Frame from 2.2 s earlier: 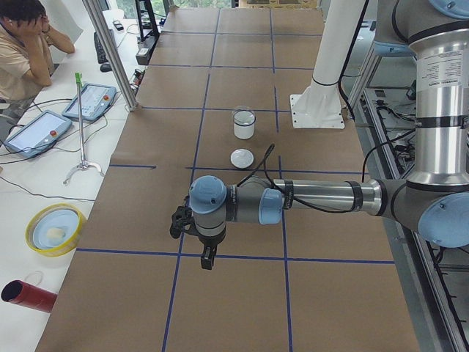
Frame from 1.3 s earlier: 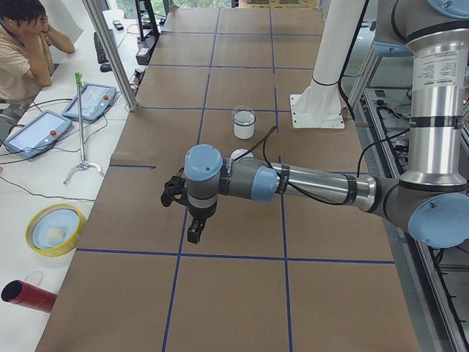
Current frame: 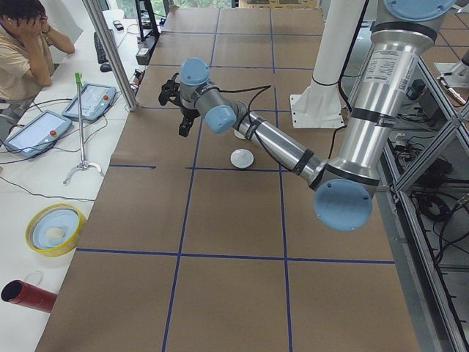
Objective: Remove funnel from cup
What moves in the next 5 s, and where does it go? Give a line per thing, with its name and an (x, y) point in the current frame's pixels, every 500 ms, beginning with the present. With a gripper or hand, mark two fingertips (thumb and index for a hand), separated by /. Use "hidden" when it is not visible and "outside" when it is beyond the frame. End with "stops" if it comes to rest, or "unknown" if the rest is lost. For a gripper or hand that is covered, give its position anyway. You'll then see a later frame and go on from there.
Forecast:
clear glass funnel: (243, 116) (243, 116) (243, 116) (243, 116) (243, 116) (242, 107) (239, 98) (216, 102) (193, 106) (175, 129) (170, 139)
robot's left gripper: (190, 132)/(198, 114) (223, 109)/(224, 93) (242, 106)/(239, 93) (241, 113)/(238, 101) (240, 111)/(239, 105) (240, 106)/(240, 105) (239, 88)/(239, 87) (220, 77)/(220, 76) (191, 91)/(190, 91) (169, 119)/(168, 118) (164, 130)/(164, 129)

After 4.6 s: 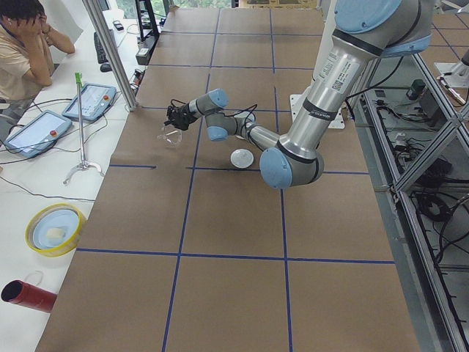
robot's left gripper: (167, 124)/(166, 123) (164, 130)/(164, 129) (170, 131)/(163, 117) (184, 123)/(181, 105) (196, 124)/(199, 107) (211, 147)/(216, 132) (228, 161)/(232, 146) (232, 155)/(235, 141) (233, 158)/(236, 143) (238, 158)/(241, 146) (240, 158)/(242, 148)

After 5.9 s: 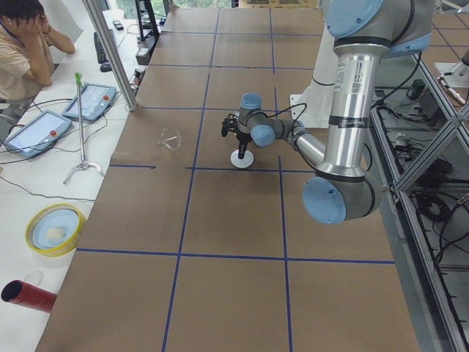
round white lid: (242, 158) (243, 141) (245, 123) (246, 109) (246, 110) (246, 111) (245, 113) (245, 114) stops
robot's left gripper: (241, 159)/(243, 151) (241, 153)/(242, 148) (247, 131)/(248, 125) (245, 104)/(245, 99) (245, 107)/(244, 102) (245, 110)/(245, 106) (245, 112)/(245, 107) stops

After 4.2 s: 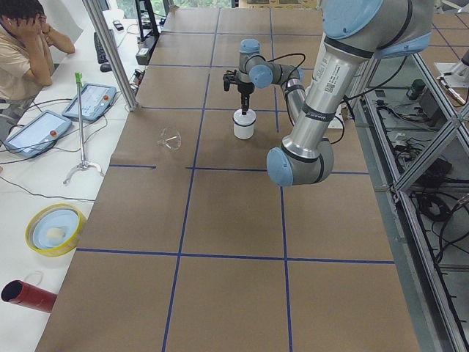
human hand on the left: (12, 29)/(10, 20) (12, 29)/(10, 20) (12, 29)/(10, 20) (11, 28)/(10, 18) (9, 25)/(10, 14) (6, 23)/(9, 10) (5, 23)/(9, 10) (5, 23)/(11, 11) (5, 23)/(13, 12) (5, 23)/(12, 13) (3, 24)/(5, 13)
human hand on the right: (43, 21)/(40, 15) (43, 21)/(40, 15) (43, 21)/(40, 15) (41, 19)/(37, 13) (35, 15)/(29, 8) stops
robot's left gripper: (244, 115)/(244, 111) (244, 115)/(244, 111) (244, 115)/(244, 111) (244, 116)/(244, 110) (239, 114)/(240, 101) (215, 123)/(223, 109) (193, 175)/(206, 158) (198, 250)/(207, 225) (205, 264)/(212, 237) (202, 265)/(210, 238) (200, 259)/(208, 233)

